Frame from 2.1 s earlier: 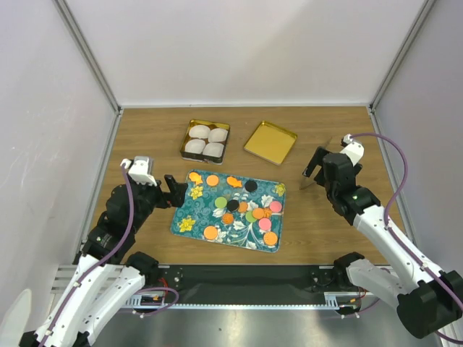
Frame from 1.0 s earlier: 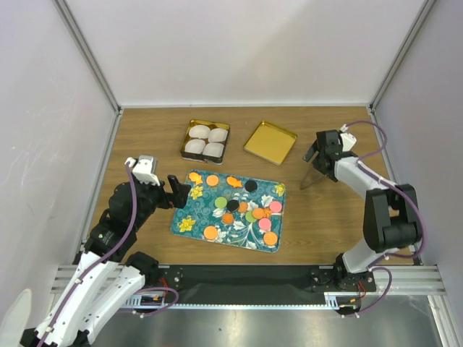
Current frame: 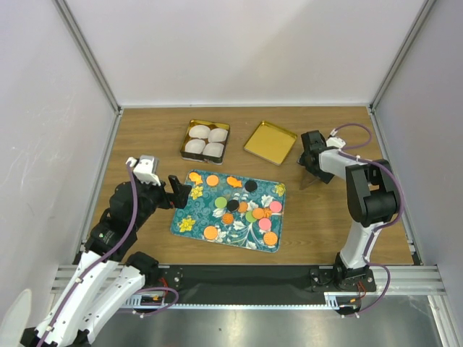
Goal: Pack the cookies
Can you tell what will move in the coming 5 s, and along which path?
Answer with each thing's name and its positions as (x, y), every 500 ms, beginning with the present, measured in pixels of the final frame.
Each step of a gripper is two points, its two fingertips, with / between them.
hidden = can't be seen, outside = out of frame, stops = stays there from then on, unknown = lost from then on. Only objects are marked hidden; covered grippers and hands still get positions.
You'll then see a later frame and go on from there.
metal tongs: (320, 166) (318, 163) (315, 157) (310, 151) (284, 165) (254, 195) (249, 205) (249, 208) (249, 209) (248, 208) (242, 185)
black round cookie: (232, 205) (232, 205) (232, 205) (232, 205) (232, 205) (232, 205) (232, 205) (232, 205) (232, 205) (232, 202) (227, 177)
robot's right gripper: (308, 165)/(326, 178) (313, 165)/(327, 175) (309, 159)/(321, 162) (303, 158)/(314, 160) (281, 168)/(291, 168) (252, 198)/(261, 193) (245, 211)/(254, 204) (246, 213)/(256, 205) (246, 216)/(256, 207) (248, 215)/(255, 209) (244, 195)/(252, 190)

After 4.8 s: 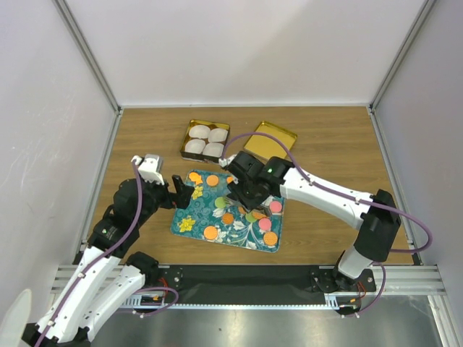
metal tongs: (247, 204) (231, 146) (228, 137) (228, 138) (226, 139) (231, 142) (247, 168) (263, 196) stops
black round cookie: (231, 197) (217, 134) (221, 127) (220, 128) (218, 131) stops
robot's right gripper: (246, 208)/(253, 202) (228, 147)/(236, 144) (229, 139)/(236, 137) (226, 140)/(235, 139) (224, 142)/(234, 140) (224, 144)/(235, 142) (247, 166)/(260, 162) (260, 199)/(273, 194) (261, 202)/(274, 197) stops

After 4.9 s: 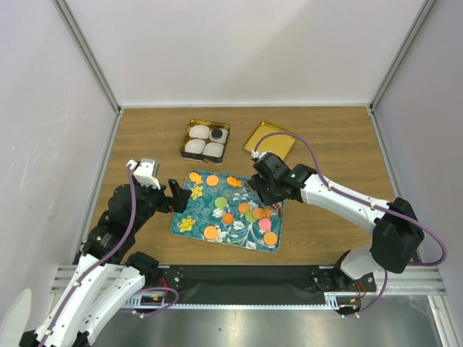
metal tongs: (263, 197) (260, 190) (231, 153) (216, 141) (212, 141) (208, 142) (223, 156) (235, 189) (237, 210) stops
black round cookie: (252, 184) (248, 175) (220, 138) (206, 128) (202, 130) (200, 134) stops
robot's right gripper: (262, 202)/(271, 199) (261, 196)/(270, 193) (228, 152)/(236, 149) (214, 142)/(221, 140) (211, 148)/(219, 146) (207, 146)/(219, 143) (223, 147)/(235, 143) (235, 203)/(246, 196) (232, 216)/(244, 208) (232, 217)/(244, 209) (234, 217)/(243, 212)

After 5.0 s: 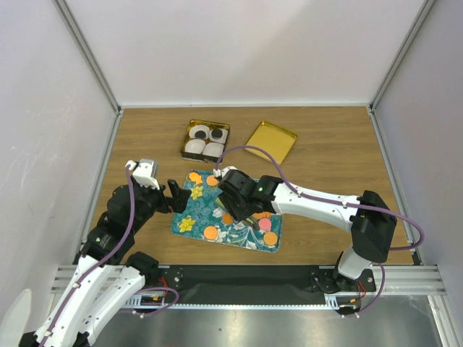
metal tongs: (237, 213) (234, 195) (215, 152) (210, 152) (206, 151) (209, 154) (220, 155) (240, 185) (246, 191) (247, 191) (246, 196)
green round cookie: (221, 202) (219, 182) (202, 136) (200, 139) (197, 142) (197, 146) stops
robot's right gripper: (234, 218)/(243, 211) (233, 202)/(241, 198) (213, 155)/(220, 152) (205, 156)/(212, 154) (204, 158)/(213, 155) (204, 158)/(214, 155) (212, 146)/(224, 142) (238, 189)/(249, 184) (244, 193)/(255, 188) (243, 196)/(254, 191) (243, 199)/(253, 194)

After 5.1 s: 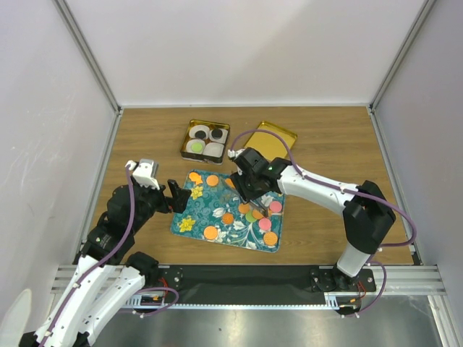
metal tongs: (245, 197) (244, 195) (244, 192) (243, 192) (242, 183) (229, 166) (221, 155) (221, 155) (222, 155) (223, 153) (275, 132)
orange fish-shaped cookie: (231, 184) (229, 185) (230, 184) (230, 183) (229, 175) (219, 157) (213, 146) (213, 146) (214, 147) stops
robot's right gripper: (242, 201)/(252, 195) (241, 199)/(251, 194) (241, 195)/(251, 189) (242, 196)/(249, 191) (241, 187)/(248, 183) (223, 156)/(229, 154) (221, 160)/(227, 158) (222, 159)/(229, 157) (222, 160)/(231, 158) (222, 159)/(232, 156) (261, 132)/(272, 131)

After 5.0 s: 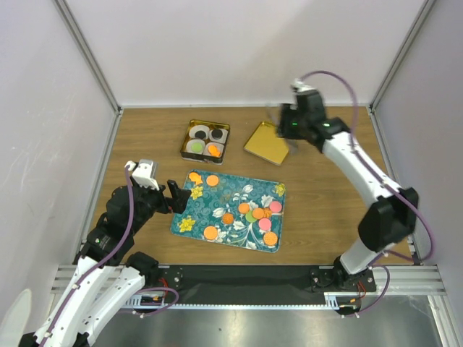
metal tongs: (281, 130) (324, 166) (320, 174) stops
gold square tin lid: (271, 142) (271, 142) (271, 142) (271, 142) (271, 142) (271, 142) (271, 142) (270, 143) (271, 132) (248, 142) (229, 149)
robot's left gripper: (165, 186)/(190, 190) (167, 187)/(191, 191) (169, 187)/(192, 192) (169, 187)/(193, 193) (169, 187)/(193, 193) (169, 187)/(193, 193) (169, 187)/(193, 193) (168, 187)/(193, 192) (178, 177)/(202, 180) (198, 150)/(218, 150) (210, 147)/(225, 145)
robot's right gripper: (277, 131)/(288, 132) (315, 165)/(326, 170) (311, 171)/(327, 177) (310, 172)/(328, 180) (290, 140)/(305, 145) (287, 146)/(295, 150) (289, 150)/(294, 152) (292, 149)/(292, 149) (296, 134)/(296, 134) (274, 144)/(274, 144) (256, 149)/(256, 149)

